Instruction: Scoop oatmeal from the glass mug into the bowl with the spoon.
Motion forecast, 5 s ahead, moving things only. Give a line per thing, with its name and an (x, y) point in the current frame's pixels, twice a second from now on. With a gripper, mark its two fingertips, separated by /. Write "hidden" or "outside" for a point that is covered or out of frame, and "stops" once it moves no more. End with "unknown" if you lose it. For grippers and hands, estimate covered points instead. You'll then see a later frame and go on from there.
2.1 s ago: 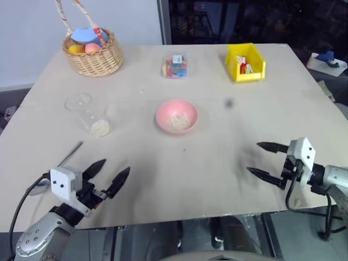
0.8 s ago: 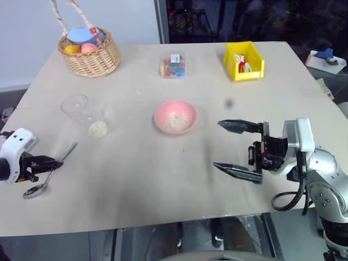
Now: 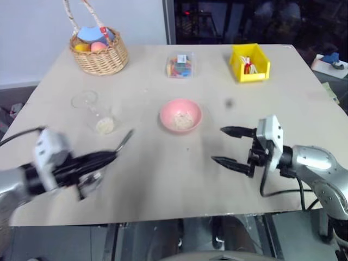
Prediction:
metal spoon: (105, 165) (160, 132) (169, 128) (172, 127) (172, 126) (172, 125) (175, 120) (181, 111) (188, 106) (190, 108) (189, 110)
glass mug: (94, 112) (82, 115) (80, 116) stops
left gripper: (116, 153)/(117, 156) (170, 124)/(171, 127) (179, 122)/(180, 125) (181, 119)/(180, 125) (182, 118)/(181, 123) (176, 114)/(181, 124) (100, 127)/(114, 135) (34, 131)/(55, 135) (46, 106)/(70, 115) (48, 114)/(72, 122) (55, 135)/(77, 143)
right gripper: (220, 129)/(211, 157) (202, 107)/(189, 123) (191, 112)/(180, 120) (187, 115)/(181, 121) (184, 114)/(178, 119) (184, 111)/(181, 113) (189, 105)/(188, 107) (197, 98)/(196, 100) (204, 94)/(203, 96) (205, 95)/(204, 97) (204, 97)/(203, 99)

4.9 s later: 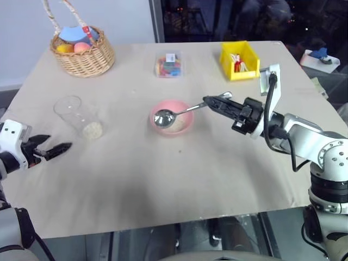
glass mug: (79, 117) (78, 117) (82, 119) (85, 117) (84, 114) (88, 112) (89, 111) (91, 110) stops
left gripper: (51, 136)/(72, 144) (75, 130)/(97, 139) (84, 137)/(104, 143) (85, 139)/(105, 142) (86, 137)/(107, 140) (55, 121)/(78, 124) (57, 106)/(80, 112) (69, 105)/(86, 110) (70, 98)/(86, 102) (78, 97)/(89, 100) (74, 105)/(88, 106)
right gripper: (204, 97)/(203, 99) (203, 97)/(202, 99) (203, 99)/(202, 101) (202, 100)/(202, 102) (202, 100)/(202, 102) (199, 101)/(198, 104) (201, 104)/(200, 106) (205, 104)/(205, 107) stops

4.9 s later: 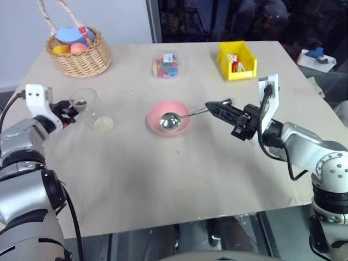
metal spoon: (193, 114) (191, 114) (191, 115) (193, 116) (187, 115) (189, 116) (191, 117) (180, 66) (168, 61) (166, 65) (167, 68)
glass mug: (91, 110) (97, 109) (102, 108) (107, 110) (109, 108) (107, 108) (105, 108) (119, 85) (143, 72) (153, 69) (156, 68)
left gripper: (72, 101)/(86, 102) (79, 120)/(95, 123) (96, 118)/(113, 127) (108, 134)/(123, 143) (69, 120)/(91, 122) (79, 111)/(93, 114) (90, 102)/(94, 105) (102, 71)/(105, 73) (126, 53)/(129, 56) (136, 49)/(139, 52) (139, 47)/(142, 49)
right gripper: (206, 103)/(205, 105) (204, 102)/(203, 104) (204, 104)/(204, 106) (206, 105)/(205, 108) (200, 103)/(199, 105) (202, 104)/(201, 106) (205, 105)/(203, 107) (194, 52)/(193, 55) (172, 52)/(171, 55) (169, 57)/(167, 60) (171, 58)/(170, 61)

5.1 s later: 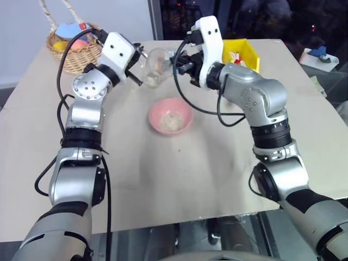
metal spoon: (167, 68) (172, 67) (177, 65) (183, 65) (191, 83) (183, 95) (170, 77) (156, 86) (142, 94) (126, 114) (124, 115)
glass mug: (157, 67) (154, 73) (152, 78) (149, 85) (140, 85) (134, 91) (131, 94) (131, 96) (132, 98) (120, 113) (120, 115)
left gripper: (140, 46)/(142, 49) (138, 53)/(140, 55) (136, 59)/(138, 62) (134, 69)/(136, 71) (122, 69)/(124, 72) (116, 75)/(118, 78) (113, 80)/(115, 83) (114, 82)/(116, 85) (115, 84)/(118, 87) (101, 110)/(105, 111) (102, 114)/(106, 115)
right gripper: (172, 58)/(170, 61) (180, 56)/(179, 59) (188, 55)/(187, 58) (196, 54)/(196, 58) (202, 72)/(202, 75) (187, 87)/(186, 89) (182, 65)/(179, 68) (170, 68)/(159, 76) (159, 70)/(139, 84) (196, 87)/(182, 116) (215, 120)/(204, 148)

